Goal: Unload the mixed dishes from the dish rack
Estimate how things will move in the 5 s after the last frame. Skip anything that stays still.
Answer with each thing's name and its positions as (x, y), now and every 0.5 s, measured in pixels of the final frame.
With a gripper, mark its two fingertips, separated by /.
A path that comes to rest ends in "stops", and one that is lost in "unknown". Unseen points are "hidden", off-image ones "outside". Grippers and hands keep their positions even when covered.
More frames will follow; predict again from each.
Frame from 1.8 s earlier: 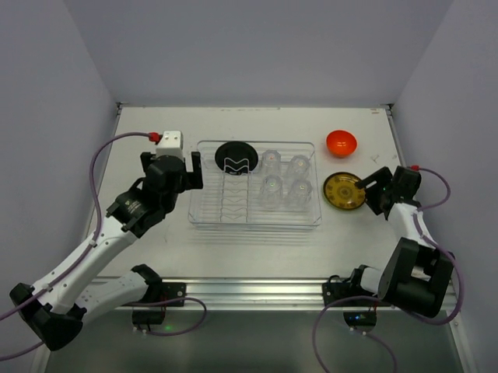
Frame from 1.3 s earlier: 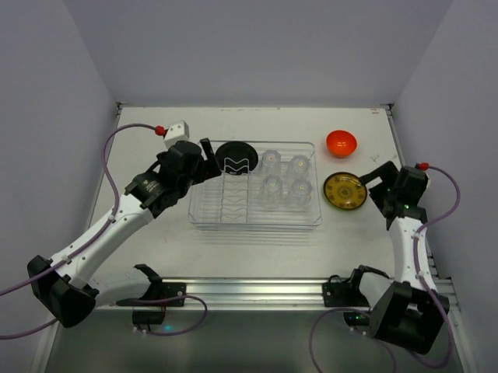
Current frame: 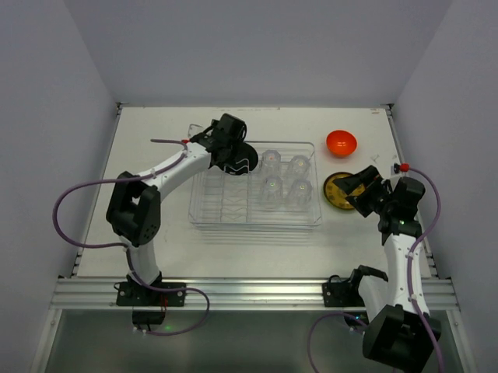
black plate: (237, 158) (237, 158) (237, 158) (234, 156) (232, 148) (228, 132) (224, 138) (229, 180) (240, 207) (246, 210) (247, 210)
robot's left gripper: (234, 155)/(239, 133) (234, 153)/(236, 140) (236, 145)/(236, 143) (234, 145)/(234, 145) (235, 140)/(235, 140) (236, 122)/(236, 122) (241, 144)/(241, 144) (237, 210)/(237, 210) (238, 233)/(238, 233) stops
robot's right gripper: (335, 181)/(346, 196) (334, 182)/(347, 198) (334, 184)/(347, 199) (334, 184)/(347, 199) (334, 183)/(348, 197) (335, 182)/(349, 195) (331, 182)/(345, 195) (307, 180)/(323, 188) (277, 200)/(292, 204) (267, 206)/(280, 210) (262, 207)/(269, 210)

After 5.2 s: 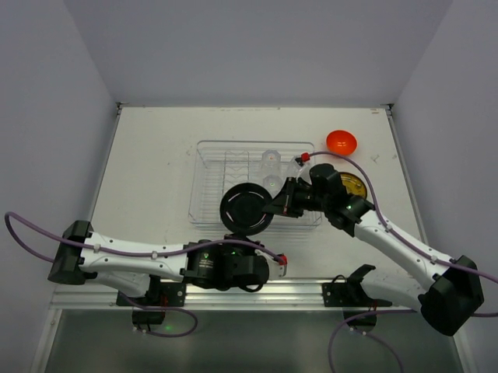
black plate: (247, 209) (282, 192) (318, 174) (349, 183) (348, 192) stops
robot's left gripper: (241, 233)/(241, 233) (238, 199)/(245, 227) (191, 141)/(221, 157) (172, 149)/(204, 150) (182, 160)/(213, 165) (191, 165)/(220, 173) (195, 172)/(223, 179) (212, 173)/(238, 179) (240, 153)/(267, 159) (256, 148)/(283, 155) (234, 141)/(262, 144)
robot's right gripper: (264, 209)/(265, 209) (270, 204)/(271, 204) (325, 181)/(325, 182) (363, 195)/(364, 195) (357, 203)/(358, 204) (354, 196)/(357, 206) (351, 192)/(361, 208) (351, 188)/(371, 206) (340, 175)/(361, 190) (331, 187)/(353, 196) (299, 179)/(323, 182)

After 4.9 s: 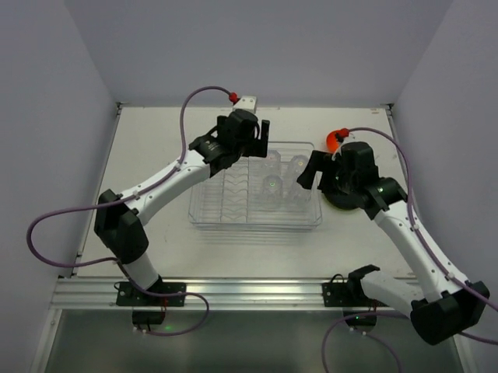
clear glass: (299, 194) (299, 194) (299, 194) (299, 193) (300, 188) (303, 176) (306, 165) (301, 169) (291, 174) (281, 163) hidden
robot's left gripper: (235, 142)/(263, 145) (225, 148)/(254, 151) (222, 155)/(251, 159) (222, 156)/(250, 161) (235, 159)/(261, 166) (275, 155)/(289, 171) (288, 163)/(291, 184) (287, 180)/(284, 189) (282, 187)/(282, 187) (281, 173)/(281, 174) (228, 143)/(228, 143)
robot's right gripper: (300, 180)/(324, 183) (293, 185)/(319, 188) (290, 186)/(314, 188) (290, 188)/(310, 189) (293, 183)/(313, 184) (302, 163)/(323, 164) (307, 162)/(326, 158) (303, 166)/(319, 157) (293, 184)/(303, 171) (299, 175)/(319, 165) (337, 163)/(367, 166)

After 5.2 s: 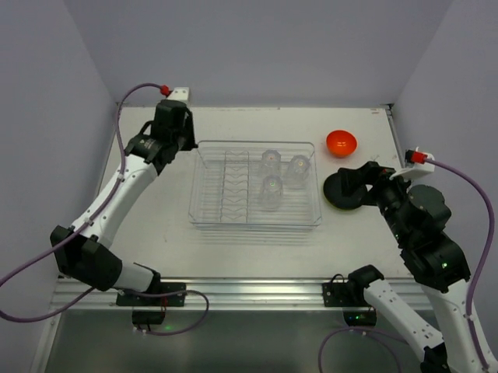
clear glass: hidden (142, 140) (148, 154) stops
clear glass: (271, 192) (271, 192) (271, 192) (271, 192) (271, 192) (271, 192) (271, 192) (272, 191) (278, 184) (279, 185) (278, 189)
robot's left gripper: (190, 138)/(191, 138) (149, 143)/(150, 143) (154, 154)/(159, 154) (135, 141)/(161, 136) (128, 157)/(156, 149) (124, 180)/(152, 170) (131, 183)/(160, 174) (135, 182)/(163, 175) (166, 176)/(190, 174) (239, 177)/(243, 191) (258, 193)/(250, 211)
robot's right gripper: (341, 168)/(371, 172) (335, 176)/(364, 178) (328, 180)/(356, 181) (315, 187)/(341, 183) (288, 178)/(313, 182) (266, 173)/(294, 175) (264, 180)/(289, 180) (266, 184)/(285, 183) (275, 177)/(295, 175) (286, 178)/(301, 170) (284, 191)/(292, 174)

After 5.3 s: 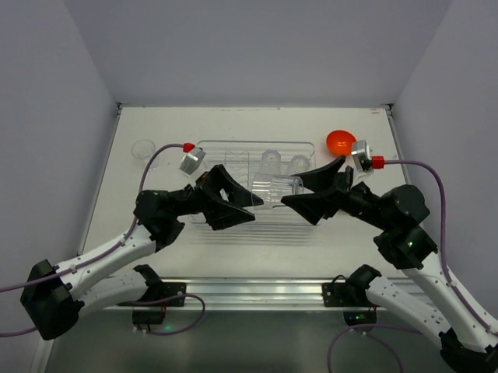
clear glass: (277, 191) (274, 188) (248, 164) (206, 134) (178, 135) (176, 147) (174, 157) stops
robot's left gripper: (262, 200)/(255, 215) (264, 205)/(264, 206) (256, 171)/(257, 171) (209, 136)/(209, 136) (184, 138)/(184, 138) (183, 151)/(183, 151) (182, 156)/(184, 157) (173, 154)/(192, 155) (156, 149)/(184, 147) (153, 179)/(181, 177) (154, 185)/(181, 183)
robot's right gripper: (283, 195)/(289, 177) (278, 199)/(284, 180) (280, 185)/(299, 172) (292, 179)/(316, 172) (293, 180)/(318, 172) (289, 183)/(313, 174) (288, 186)/(312, 176) (287, 186)/(311, 177) (280, 181)/(305, 176) (288, 163)/(314, 166) (289, 162)/(313, 161)

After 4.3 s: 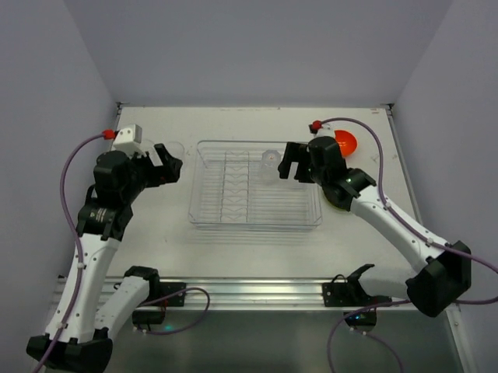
clear glass: (297, 170) (297, 170) (297, 170) (297, 169) (297, 168) (293, 172) (278, 180) (275, 181) (269, 177) (260, 168) (229, 164)
robot's left gripper: (153, 165)/(181, 162) (153, 184)/(180, 182) (155, 186)/(182, 184) (156, 186)/(182, 184) (159, 185)/(185, 183) (225, 174)/(235, 180) (258, 184)/(253, 198) (263, 191)/(259, 200) (264, 192)/(264, 193) (265, 189)/(265, 189) (233, 167)/(234, 167)
robot's right gripper: (281, 167)/(308, 169) (290, 160)/(314, 160) (288, 165)/(312, 163) (290, 168)/(309, 167) (296, 155)/(317, 155) (288, 177)/(303, 172) (283, 188)/(289, 175) (280, 187)/(285, 175) (277, 192)/(282, 179) (277, 189)/(289, 173) (281, 188)/(299, 176)

